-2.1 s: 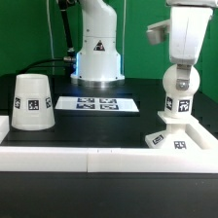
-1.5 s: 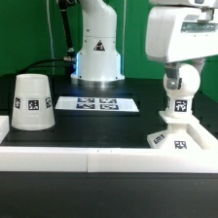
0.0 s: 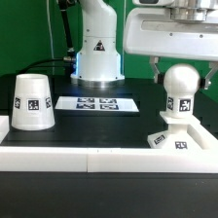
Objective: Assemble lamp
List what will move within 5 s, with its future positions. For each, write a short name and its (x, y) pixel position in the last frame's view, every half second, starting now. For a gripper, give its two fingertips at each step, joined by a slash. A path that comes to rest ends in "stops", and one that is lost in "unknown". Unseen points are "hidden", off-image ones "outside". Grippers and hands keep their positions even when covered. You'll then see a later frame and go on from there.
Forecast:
white lamp bulb: (181, 90) (181, 90) (181, 90) (184, 90) (185, 91) (183, 91) (182, 91) (181, 90) (179, 88) stops
gripper: (164, 83)/(199, 87) (165, 83)/(196, 88) (170, 83)/(190, 90) (177, 82)/(188, 91) (186, 83)/(180, 92) (191, 82)/(181, 91) (192, 82)/(181, 91) (190, 80)/(185, 91) (182, 73)/(190, 83) (172, 69)/(193, 77) (142, 56)/(167, 59)

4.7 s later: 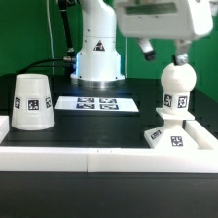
white lampshade: (33, 103) (33, 103) (33, 103) (33, 103) (33, 103) (33, 103) (33, 103) (33, 103) (33, 103) (39, 101) (74, 85)
gripper: (155, 62)/(181, 66) (142, 57)/(167, 60) (116, 57)/(152, 55) (98, 61)/(133, 59) (76, 64)/(112, 64) (66, 66)/(101, 65) (47, 68)/(83, 68) (35, 74)/(70, 74) (37, 82)/(66, 82) (51, 86)/(56, 86) (86, 76)/(88, 76)

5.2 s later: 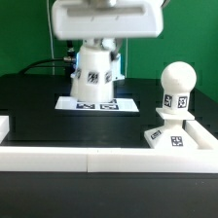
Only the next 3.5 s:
white lampshade: (94, 76) (110, 46) (126, 38) (160, 23) (179, 45) (181, 70) (178, 87) (177, 92)
gripper: (109, 59)/(111, 59) (124, 31)/(127, 30) (141, 20)/(143, 20) (182, 1)/(185, 1) (202, 27)/(205, 27) (202, 52)/(205, 51) (189, 56)/(205, 56) (162, 44)/(203, 47)

